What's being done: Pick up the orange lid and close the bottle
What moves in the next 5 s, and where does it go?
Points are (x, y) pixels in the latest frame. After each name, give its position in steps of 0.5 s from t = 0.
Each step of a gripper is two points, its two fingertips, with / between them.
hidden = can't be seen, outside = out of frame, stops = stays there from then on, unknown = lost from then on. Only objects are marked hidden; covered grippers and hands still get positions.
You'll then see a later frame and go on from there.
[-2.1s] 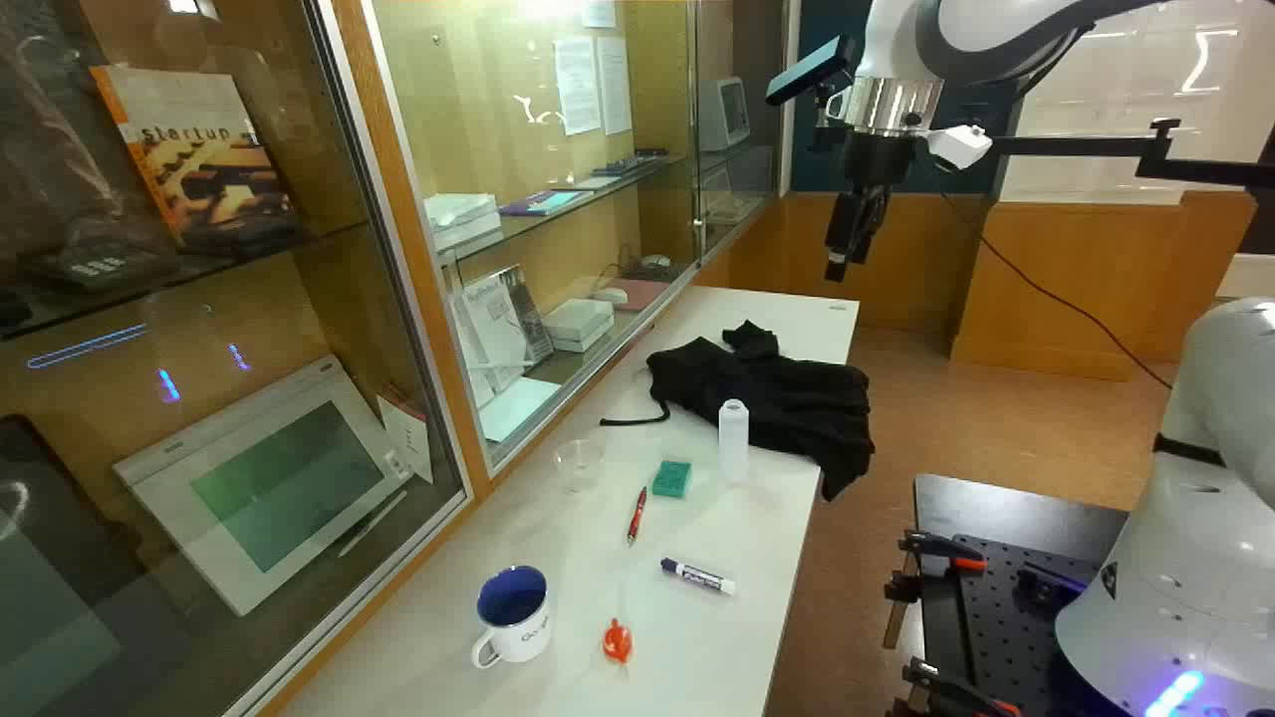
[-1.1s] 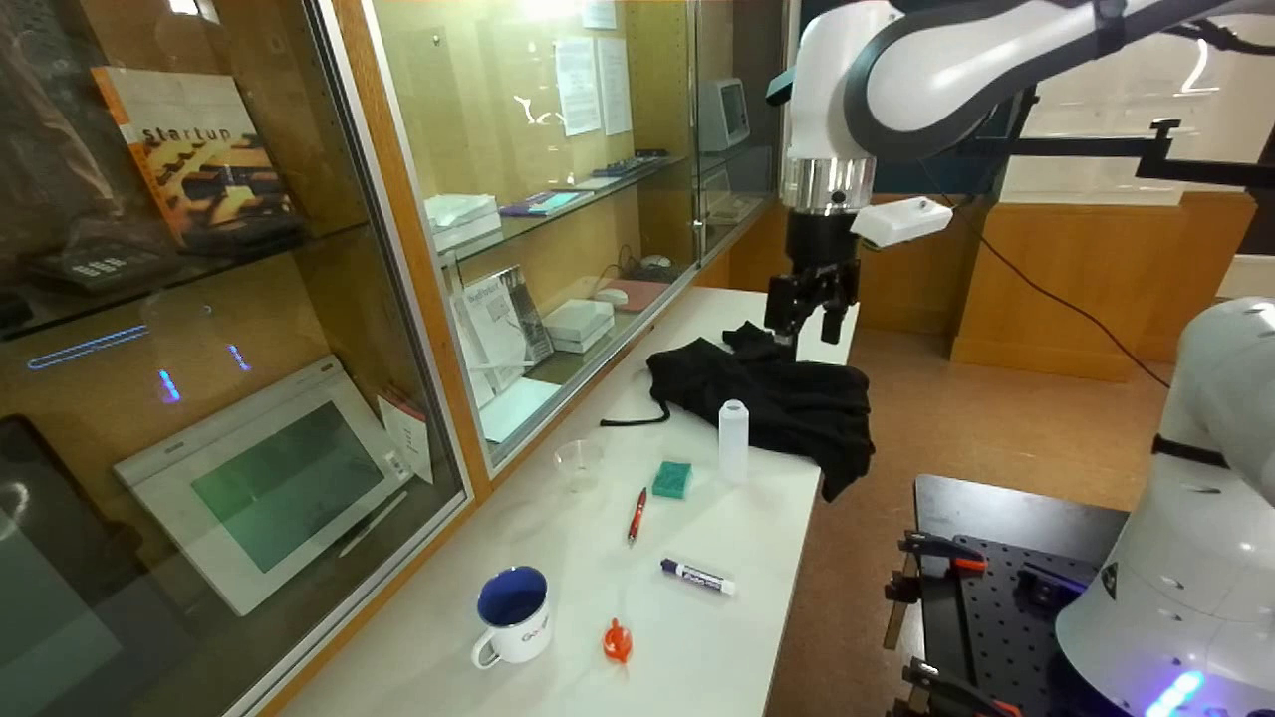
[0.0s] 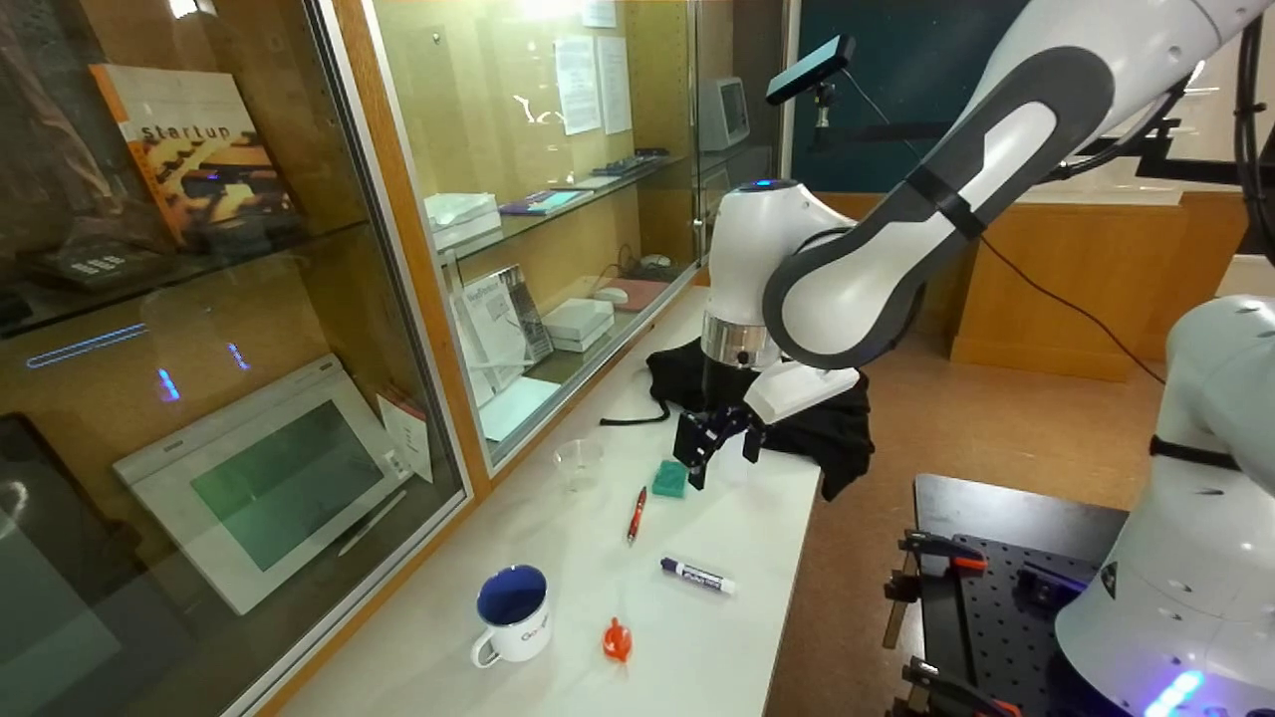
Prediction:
orange nozzle lid: (618, 641) (618, 641) (618, 641) (618, 641) (618, 641) (618, 641) (615, 643) (627, 605) (648, 540) (670, 476) (707, 430)
gripper: (745, 459)/(696, 483) (738, 490)/(681, 508) (705, 554)/(644, 571) (673, 575)/(615, 596) (658, 595)/(600, 617) (646, 611)/(591, 634) (626, 625)/(597, 637) (612, 629)/(605, 632) (635, 563)/(629, 565) (671, 470)/(665, 471) (710, 426)/(704, 426)

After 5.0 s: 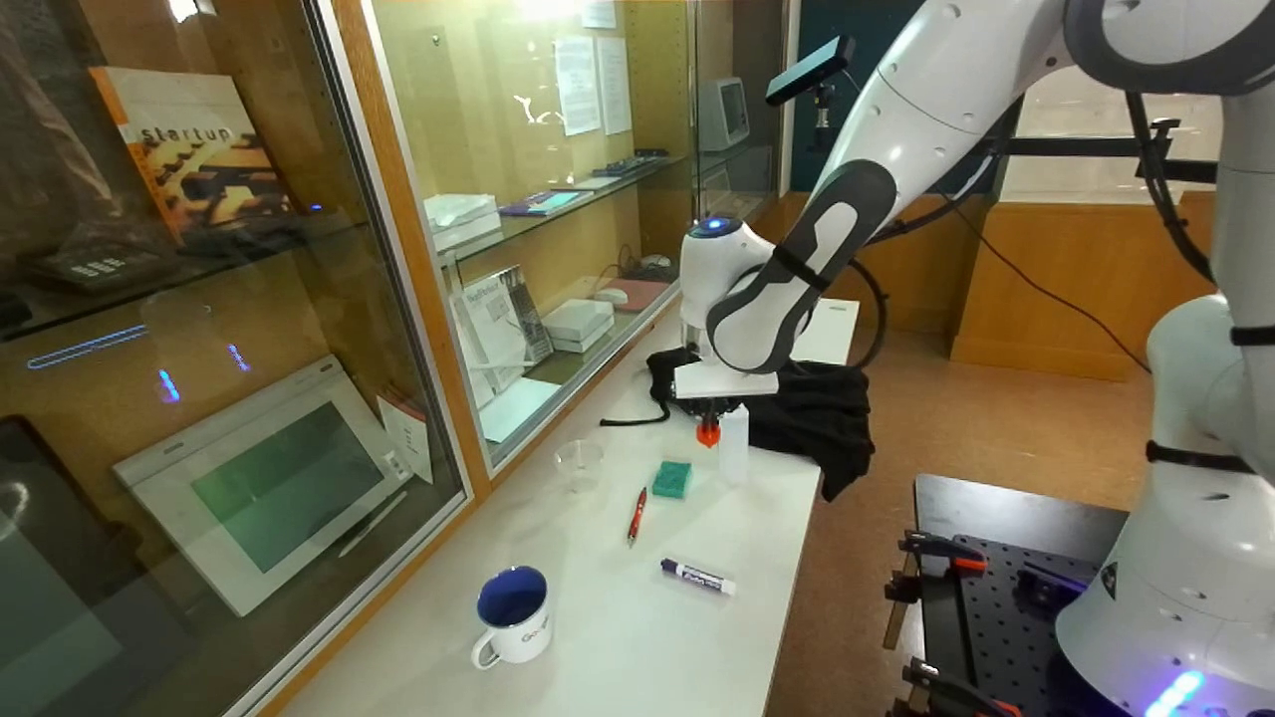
orange nozzle lid: (707, 430) (713, 419) (734, 393) (747, 378) (740, 387) (735, 395) stops
gripper: (710, 426)/(704, 426) (714, 416)/(708, 416) (749, 376)/(743, 376) (748, 376)/(743, 376) (744, 392)/(739, 391) stops

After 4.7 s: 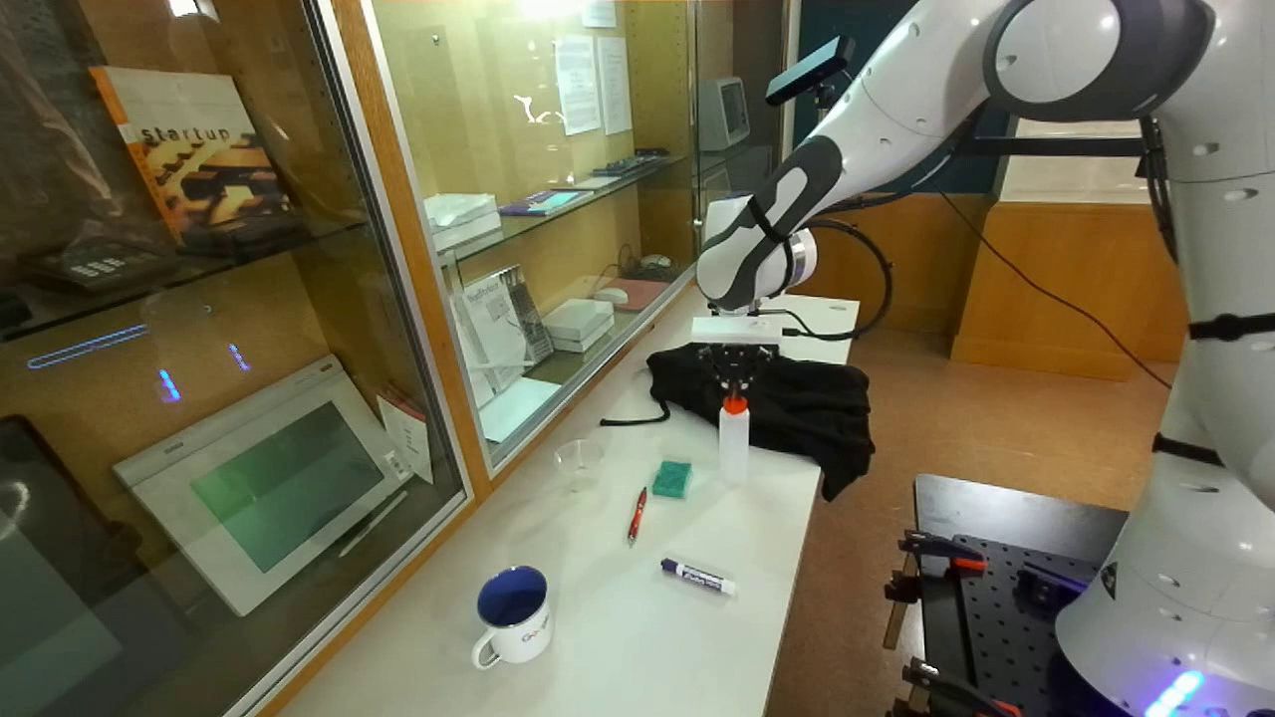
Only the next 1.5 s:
gripper: (738, 397)/(732, 397) (744, 398)/(726, 397) (756, 381)/(711, 379) (751, 360)/(700, 360)

